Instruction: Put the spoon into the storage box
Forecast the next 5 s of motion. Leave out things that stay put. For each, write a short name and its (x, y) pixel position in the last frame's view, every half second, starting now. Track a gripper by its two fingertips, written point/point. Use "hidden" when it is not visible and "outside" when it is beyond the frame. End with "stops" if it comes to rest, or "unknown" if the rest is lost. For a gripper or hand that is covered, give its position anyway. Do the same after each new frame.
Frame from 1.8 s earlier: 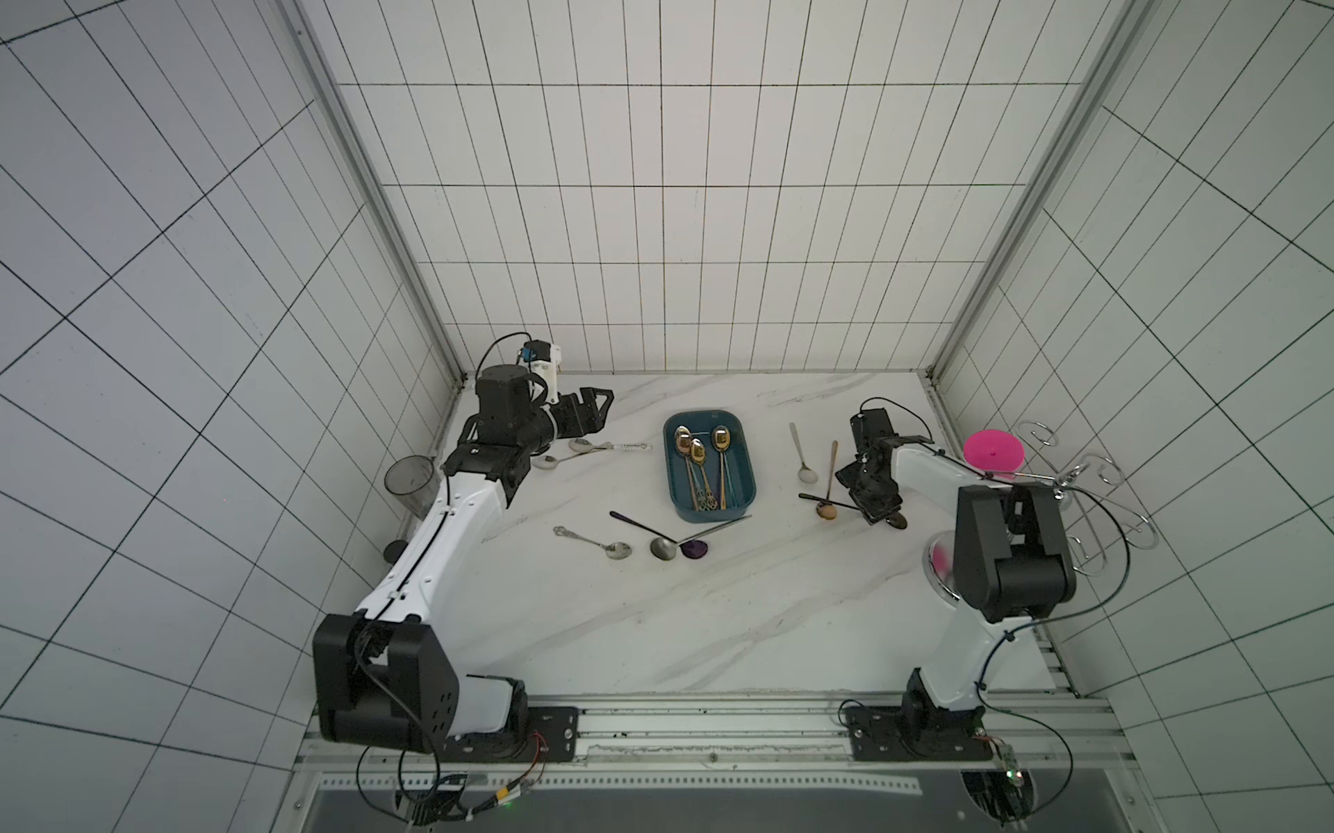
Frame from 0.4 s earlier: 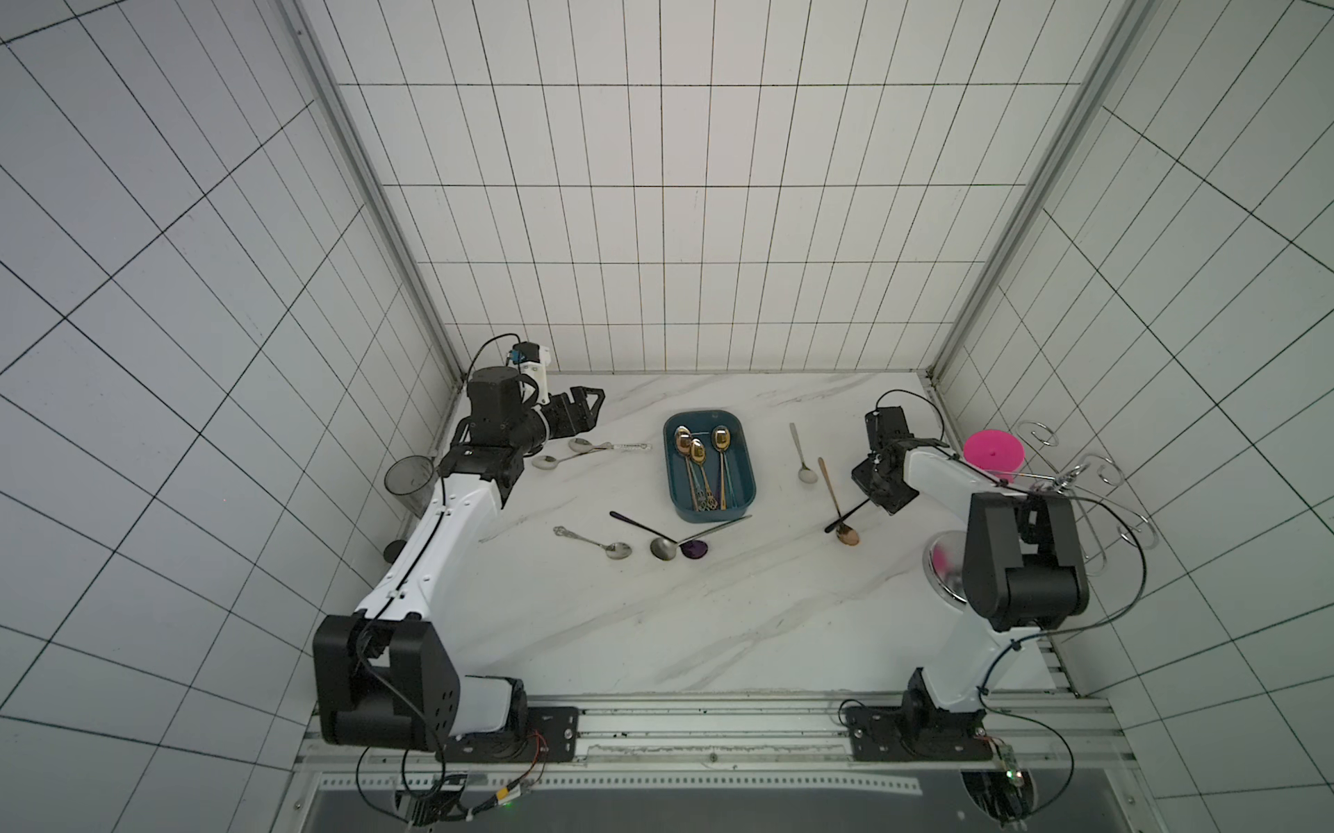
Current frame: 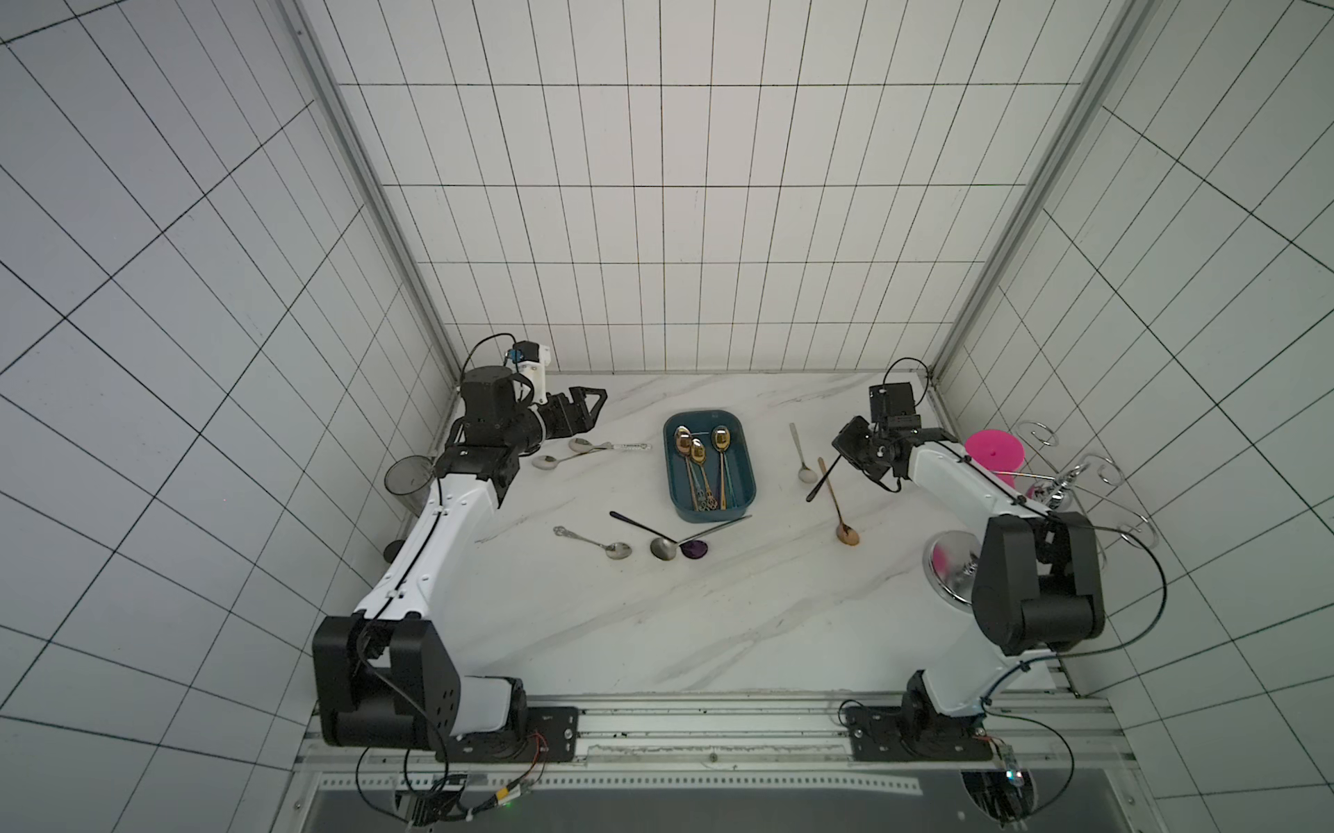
black spoon: (834, 466) (758, 374) (703, 373) (694, 383) (689, 387) (689, 404) (696, 441) (702, 456) stops
robot's left gripper: (569, 400)/(604, 394) (626, 416)/(648, 414) (680, 428)/(692, 428) (699, 421)/(705, 422) (701, 423)/(701, 423) (703, 430)/(703, 429) (711, 467)/(712, 467) (719, 471)/(725, 467) (712, 457)/(727, 448) (675, 426)/(704, 420) (602, 407)/(637, 404)
robot's right gripper: (844, 447)/(846, 449) (753, 352)/(753, 353) (703, 374)/(702, 375) (690, 386)/(689, 386) (690, 390)/(688, 395) (753, 394)/(763, 405) (799, 449)/(840, 459) (830, 469)/(872, 488) (828, 481)/(861, 502) (818, 482)/(840, 504) (806, 473)/(821, 491)

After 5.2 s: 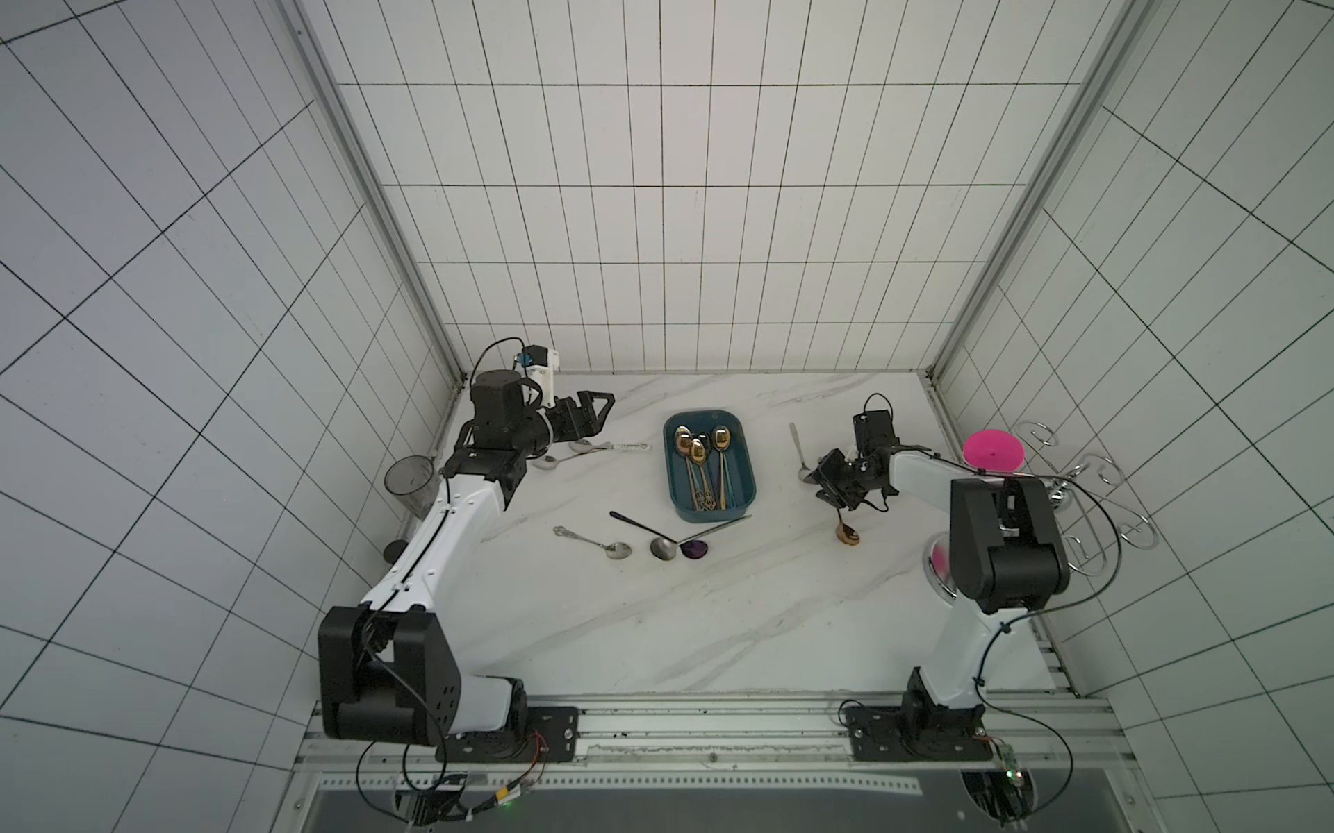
small silver spoon: (803, 456) (801, 455) (799, 451) (800, 449) (781, 450) (740, 446) (719, 449) (716, 448) (712, 444) (706, 441) (698, 436)
robot's left gripper: (578, 404)/(613, 398) (572, 407)/(606, 401) (567, 405)/(601, 399) (565, 404)/(599, 398) (580, 391)/(613, 405) (624, 384)/(644, 429) (671, 418)/(674, 460) (687, 441)/(686, 474) (688, 467)/(688, 468) (703, 439)/(703, 439) (708, 450)/(708, 450)
robot's right gripper: (805, 479)/(817, 493) (802, 471)/(813, 485) (804, 471)/(809, 478) (810, 470)/(811, 471) (808, 469)/(809, 469) (765, 462)/(765, 462) (748, 457)/(749, 457) (745, 456)/(746, 455) (746, 450)/(747, 448) (776, 452)/(806, 435) (813, 445)/(857, 444)

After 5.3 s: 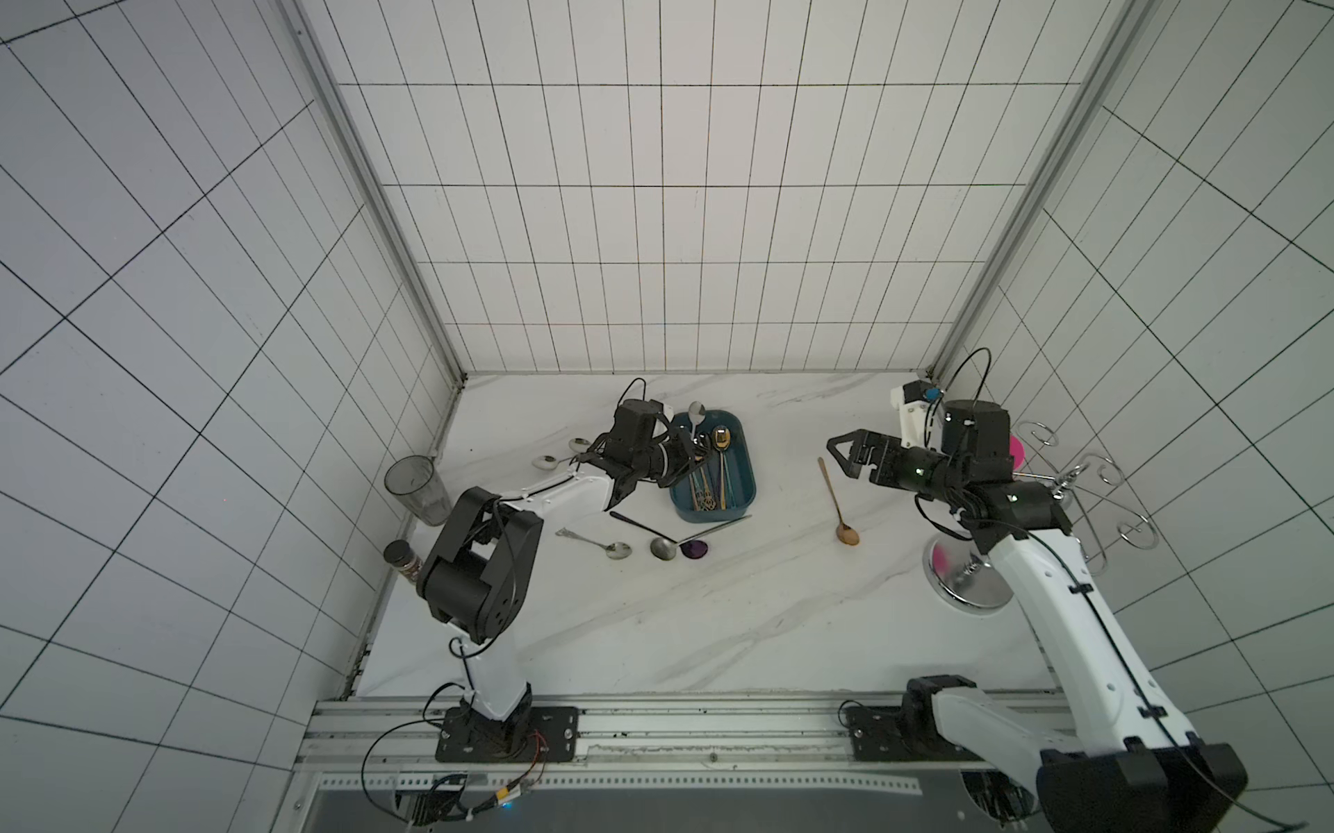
small silver spoon: (694, 433) (697, 453) (699, 469) stops
purple spoon: (665, 537) (665, 537) (665, 537) (665, 537) (665, 537) (665, 537) (665, 537) (665, 537) (665, 537) (671, 541) (709, 550)
large round silver spoon: (692, 537) (692, 537) (692, 537) (692, 537) (692, 537) (692, 537) (692, 537) (692, 537) (692, 537) (688, 541) (730, 541)
robot's left gripper: (711, 455)/(712, 454) (716, 454)/(718, 452) (704, 462)/(725, 436) (671, 436)/(697, 411) (621, 400)/(660, 386) (566, 397)/(608, 388) (553, 404)/(595, 394) stops
robot's right gripper: (829, 443)/(872, 453) (828, 454)/(868, 467) (815, 474)/(856, 483) (770, 514)/(811, 515) (740, 534)/(778, 535) (714, 558)/(740, 560) (700, 560)/(720, 562) (690, 548)/(708, 552) (695, 547)/(705, 550) (712, 550)/(713, 550) (752, 551)/(754, 551)

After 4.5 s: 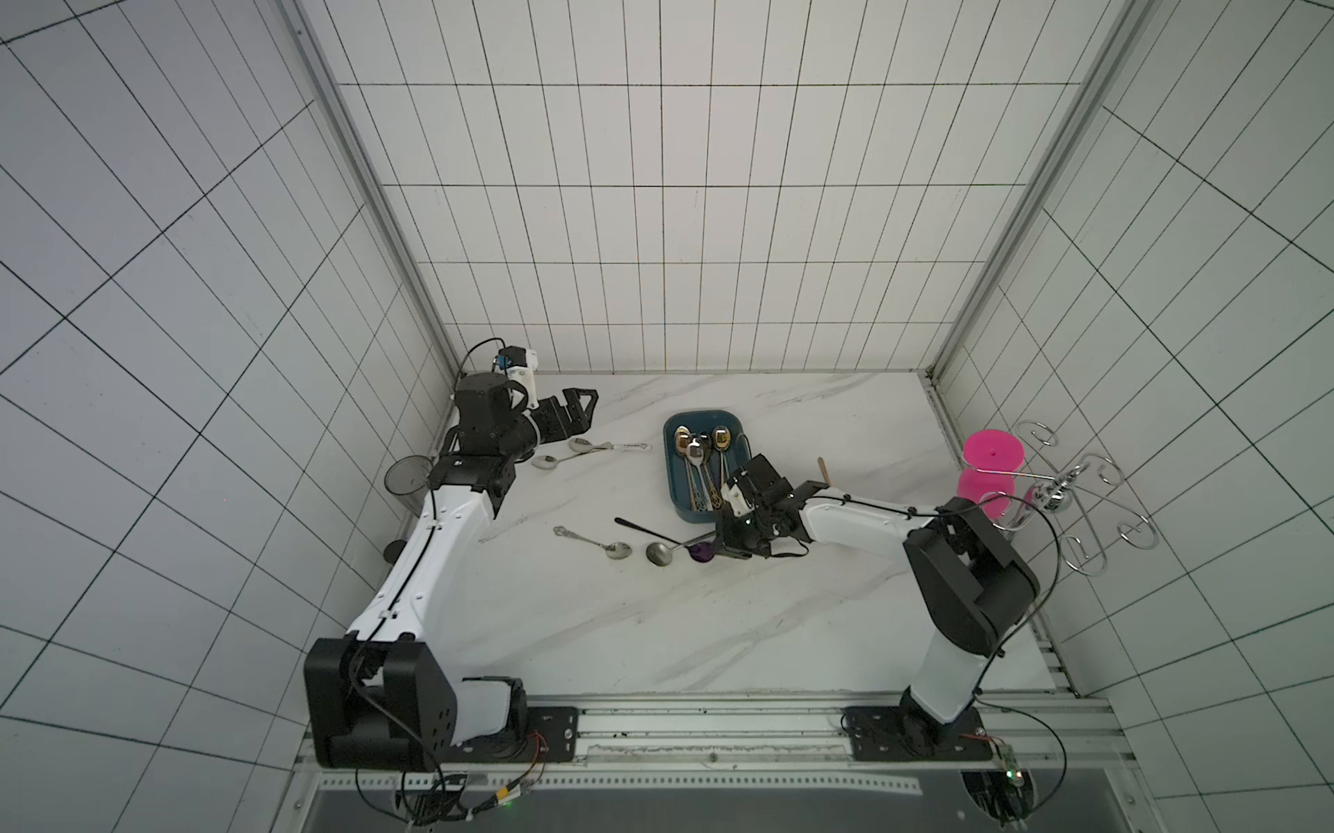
purple spoon: (671, 541) (709, 550) (742, 569) (748, 558) (734, 539) (730, 531) (727, 527) (720, 484) (697, 426) (693, 439) (708, 461)
large round silver spoon: (688, 541) (730, 541) stops
robot's left gripper: (552, 404)/(594, 394) (555, 404)/(596, 397) (578, 410)/(616, 417) (657, 439)/(678, 467) (715, 496)/(720, 520) (729, 524)/(732, 543) (734, 538)/(735, 539) (734, 475)/(735, 476) (700, 431)/(701, 430) (707, 435)/(708, 434) (705, 451)/(708, 448)
robot's right gripper: (712, 550)/(713, 550) (752, 551)/(754, 551) (786, 561)/(788, 561) (800, 548)/(801, 548) (785, 526)/(786, 526) (781, 515)/(782, 514) (779, 513)/(783, 510) (808, 496)/(845, 481) (829, 496)/(883, 487) (838, 504)/(895, 495) (833, 521)/(887, 506)

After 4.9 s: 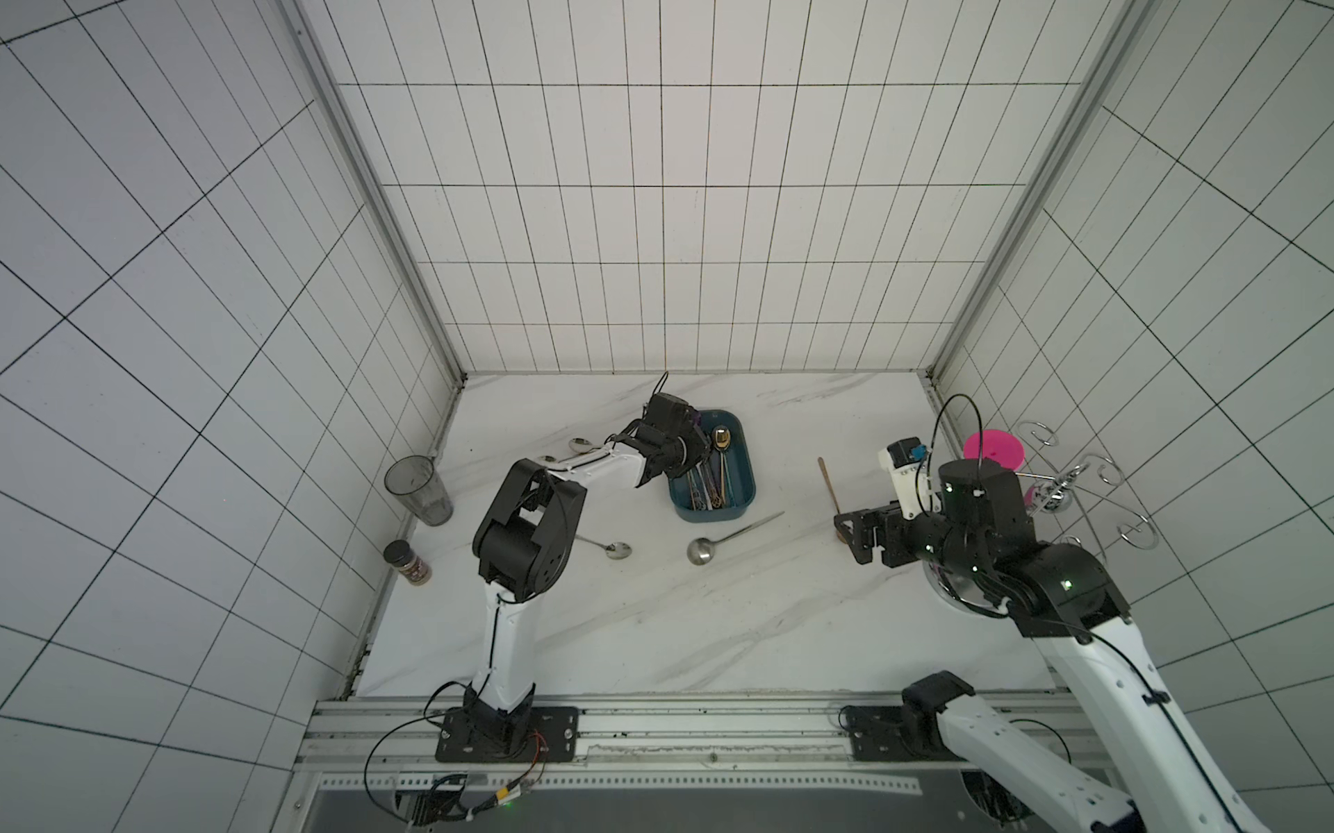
large round silver spoon: (727, 537) (727, 537) (727, 537) (727, 537) (727, 537) (726, 539) (725, 549) (724, 539) (712, 465) (697, 392) (690, 385)
robot's left gripper: (706, 449)/(707, 448) (695, 446)/(711, 433) (619, 401)/(647, 382) (535, 389)/(576, 381) (523, 405)/(563, 395) (522, 408)/(562, 397) (522, 406)/(561, 395) (520, 405)/(559, 394) (546, 400)/(577, 395) (597, 400)/(615, 407) (656, 423)/(666, 434)
robot's right gripper: (836, 520)/(891, 506) (809, 542)/(849, 509) (763, 571)/(773, 524) (732, 567)/(730, 527) (716, 565)/(713, 530) (718, 559)/(716, 528) (712, 558)/(712, 549) (710, 547)/(710, 545) (699, 461)/(699, 460) (693, 363)/(693, 363) (689, 359)/(689, 360)

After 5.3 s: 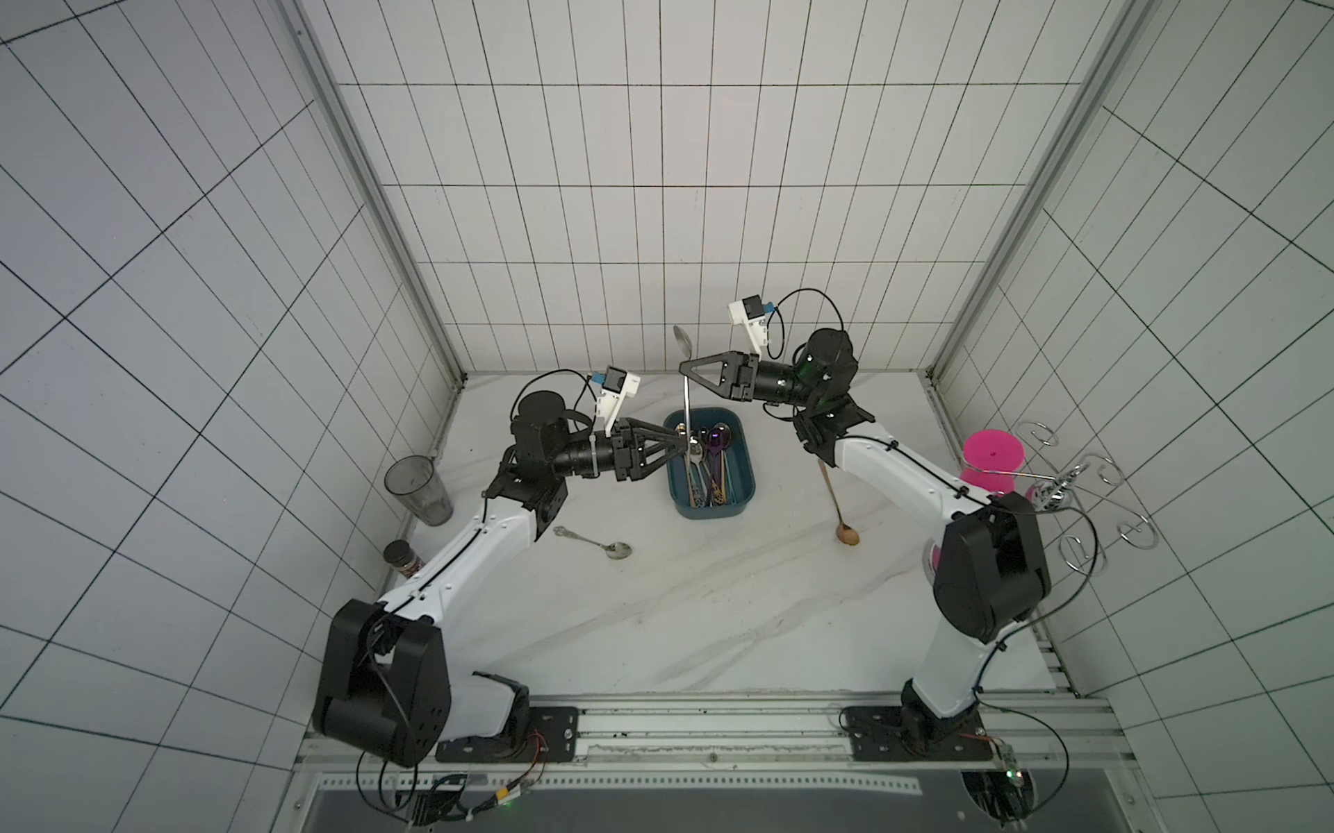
large round silver spoon: (686, 381) (682, 389) (684, 392) (692, 410) (698, 429) (704, 450) (709, 460) stops
robot's left gripper: (677, 434)/(686, 444) (689, 431)/(690, 431) (691, 431)/(692, 431) (704, 446)/(706, 446) (708, 457)/(709, 456) (711, 471)/(715, 470) (698, 450)/(723, 445) (675, 420)/(710, 421) (608, 395)/(652, 396) (562, 392)/(608, 387) (561, 393)/(606, 387)
robot's right gripper: (681, 364)/(681, 364) (677, 373)/(677, 373) (715, 382)/(718, 383) (800, 412)/(829, 412) (842, 464)/(893, 467) (860, 475)/(914, 485) (855, 503)/(907, 513) (849, 516)/(892, 525) (838, 508)/(875, 516) (828, 503)/(857, 507) (826, 508)/(846, 509)

